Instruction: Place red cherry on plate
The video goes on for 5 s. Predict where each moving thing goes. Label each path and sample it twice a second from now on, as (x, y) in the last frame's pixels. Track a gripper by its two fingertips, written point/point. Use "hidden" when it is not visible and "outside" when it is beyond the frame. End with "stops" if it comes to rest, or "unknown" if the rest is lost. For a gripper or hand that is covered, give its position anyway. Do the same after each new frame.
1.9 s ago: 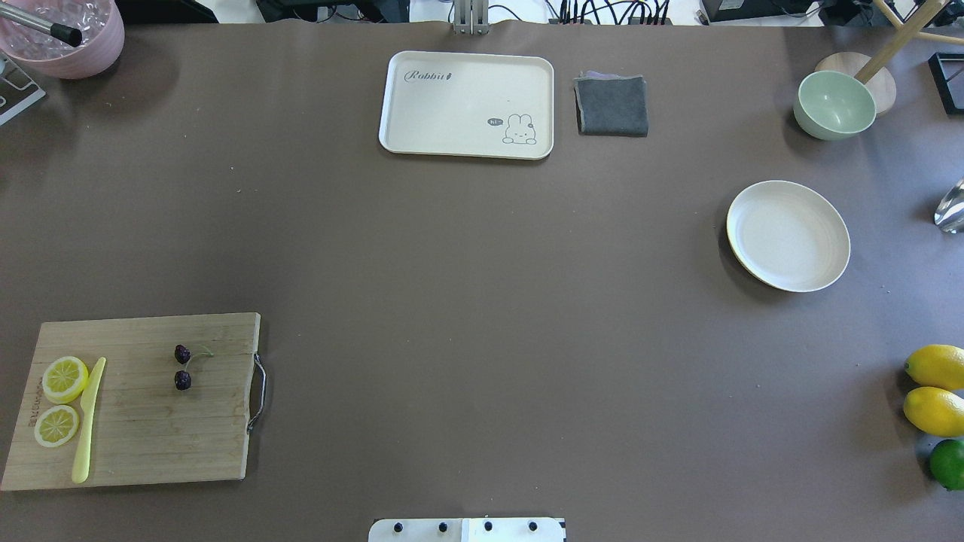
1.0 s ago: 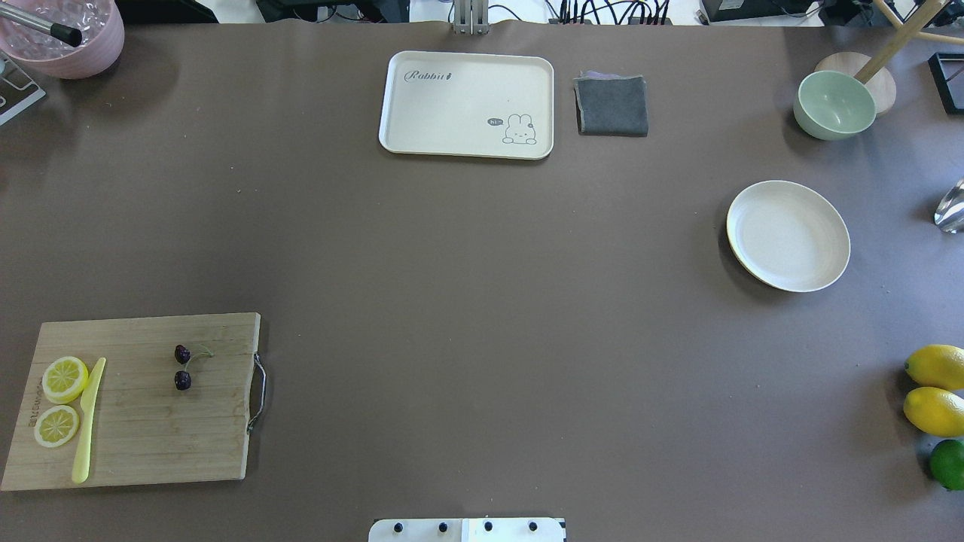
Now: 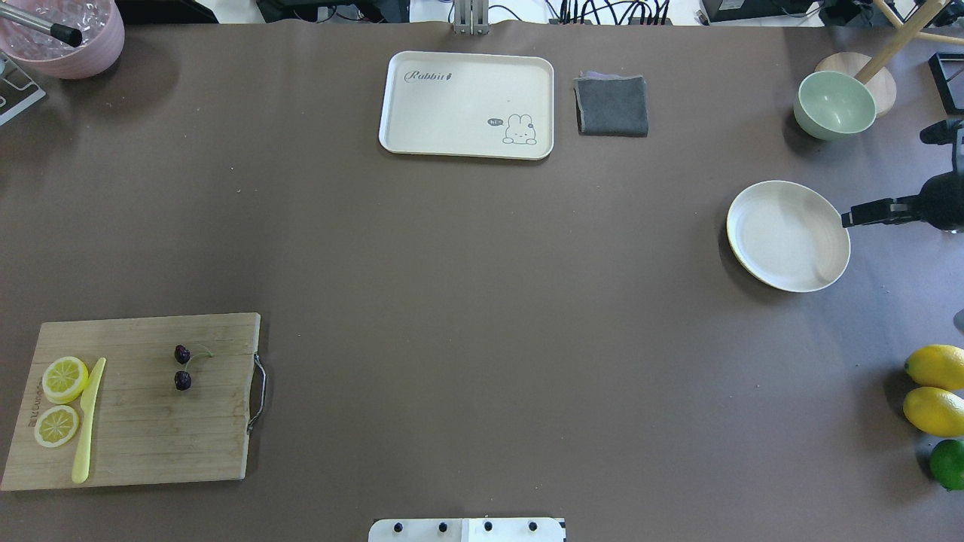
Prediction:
round cream plate: (788, 236) (770, 232) (752, 228) (734, 224) (573, 223) (447, 266) (436, 281) stops
robot's left gripper: outside outside outside outside outside outside outside outside (84, 255)/(134, 254) (133, 332)/(184, 337) (168, 366)/(200, 372)
robot's right gripper: (847, 216)/(897, 212) (822, 239)/(862, 241) (839, 247)/(847, 248) (791, 225)/(794, 225) (633, 227)/(635, 228) (507, 276)/(511, 277) (491, 277)/(516, 285) (562, 207)/(618, 218) (736, 151)/(796, 151) (861, 147)/(922, 141) (874, 149)/(935, 143)

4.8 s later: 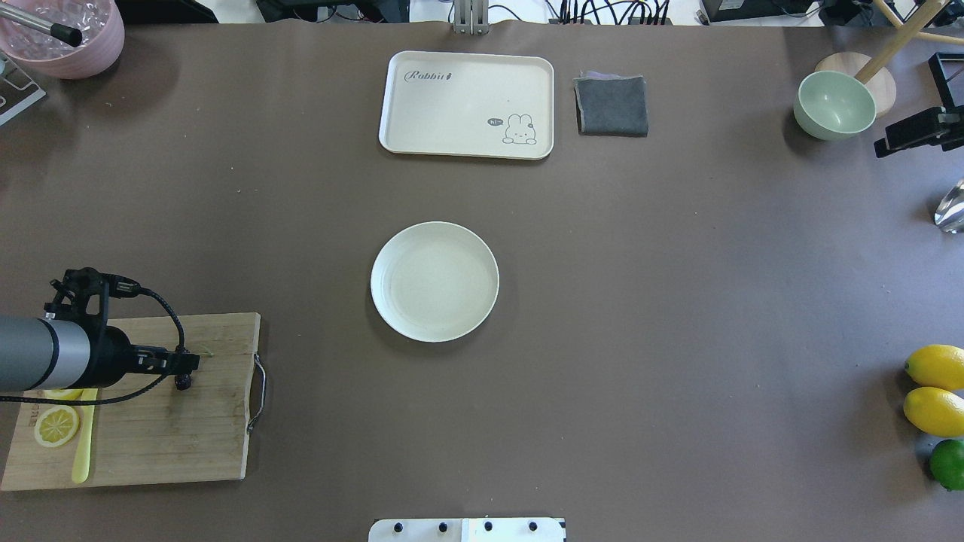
pair of dark red cherries: (184, 366) (184, 366) (185, 365) (199, 354) (245, 329) (338, 288) (391, 274) (401, 283) stops
robot's left gripper: (155, 356)/(199, 362) (173, 374)/(203, 379) (179, 379)/(202, 384) (184, 377)/(193, 378) (236, 344)/(244, 345) (356, 292)/(364, 292) (382, 275)/(410, 272) (344, 247)/(398, 239) (199, 148)/(262, 149) outside outside
robot's right gripper: (873, 149)/(934, 142) (874, 149)/(936, 143) (873, 149)/(935, 142) (875, 150)/(936, 143) (882, 156)/(944, 150) (895, 163)/(958, 158) (900, 164)/(962, 159) (927, 187)/outside outside outside outside

